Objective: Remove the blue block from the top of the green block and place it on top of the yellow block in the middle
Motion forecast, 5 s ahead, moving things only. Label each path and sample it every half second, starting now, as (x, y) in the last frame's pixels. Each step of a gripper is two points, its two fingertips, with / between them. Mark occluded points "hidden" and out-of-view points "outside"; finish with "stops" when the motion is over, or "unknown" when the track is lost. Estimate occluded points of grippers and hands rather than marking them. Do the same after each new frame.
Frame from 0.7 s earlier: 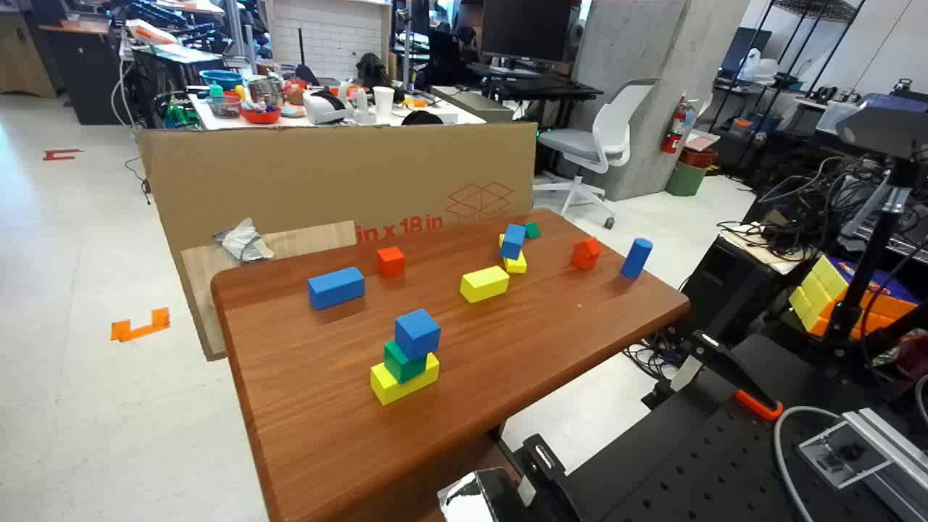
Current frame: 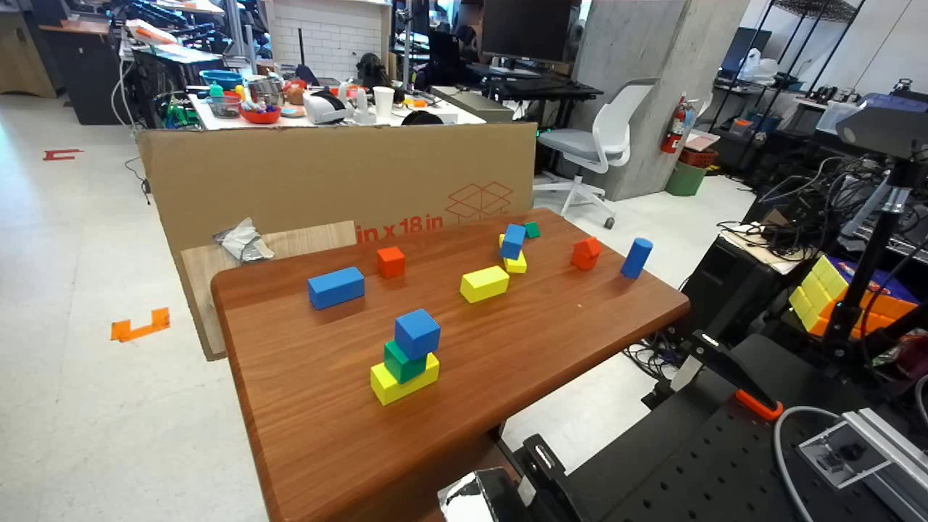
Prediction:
blue cube: (418, 334) (418, 334) (418, 334) (418, 334) (418, 334) (418, 334) (418, 334) (418, 334) (418, 334) (417, 334) (411, 314)
gripper: outside outside (761, 34)/(643, 23) (575, 150)/(466, 169) (515, 212)/(421, 250) (492, 243)/(403, 283) (470, 260)/(384, 303) (468, 284)/(388, 327) (457, 312)/(384, 356) (433, 333)/(404, 351) (433, 330)/(405, 347)

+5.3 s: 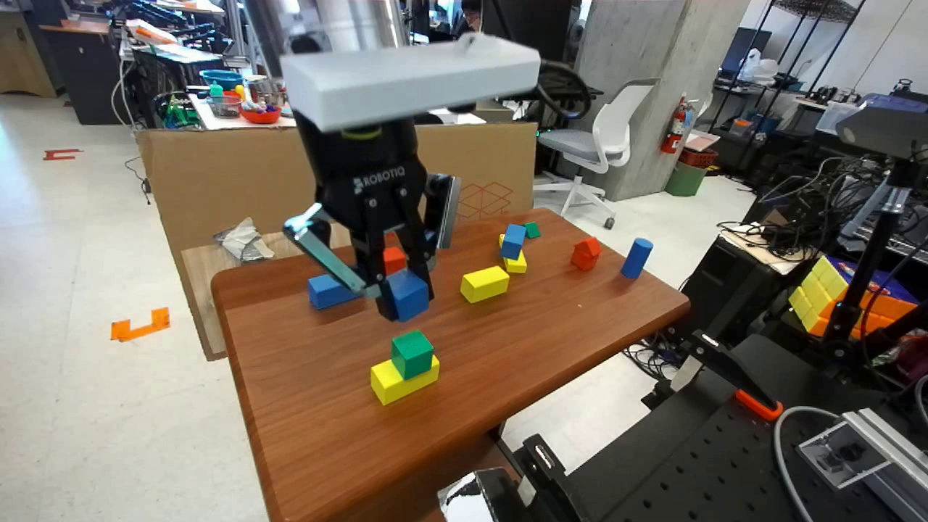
blue cube: (406, 296) (438, 275) (470, 254) (496, 240) (499, 252) (494, 261) (491, 262) stops
gripper: (423, 298)/(393, 314) (461, 226)/(433, 234) (494, 232)/(470, 239) (505, 245)/(484, 251) (513, 257)/(492, 264) (508, 267)/(487, 274) (500, 265)/(479, 272) (504, 269)/(484, 278) (502, 269)/(482, 277) (501, 268)/(480, 276) (510, 263)/(473, 278)

